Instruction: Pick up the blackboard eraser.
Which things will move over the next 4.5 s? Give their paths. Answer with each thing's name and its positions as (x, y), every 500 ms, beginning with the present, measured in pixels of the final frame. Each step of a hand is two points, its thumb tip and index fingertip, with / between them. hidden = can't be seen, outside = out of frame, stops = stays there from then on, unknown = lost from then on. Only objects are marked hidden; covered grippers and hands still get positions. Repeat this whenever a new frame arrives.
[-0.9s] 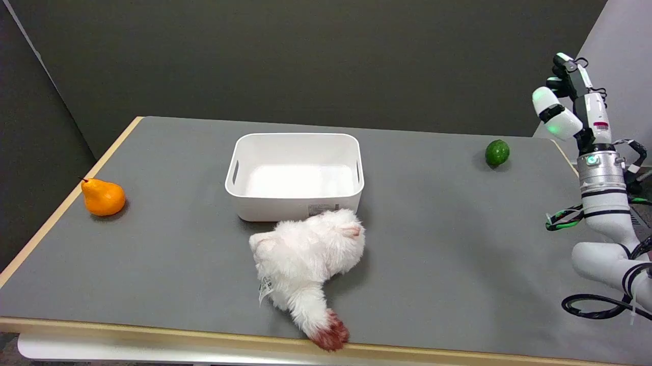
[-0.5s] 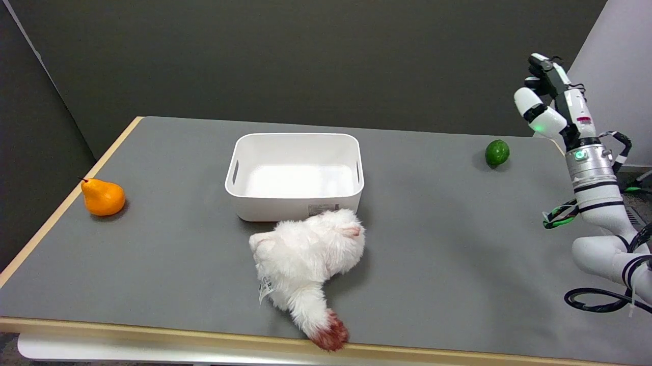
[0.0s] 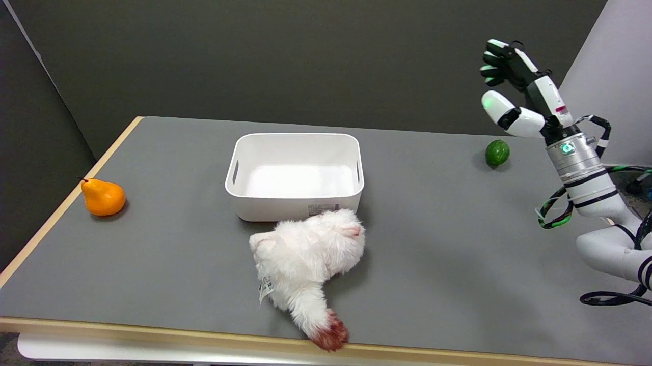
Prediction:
five-fingered robot hand: (487, 98)/(490, 43) (449, 126)/(442, 58) (389, 189)/(372, 121) (358, 255)/(332, 191) (346, 267)/(318, 203) (335, 274)/(308, 211) (325, 278)/(301, 217) (315, 283)/(294, 223) (321, 277)/(301, 220) (331, 270)/(312, 215)

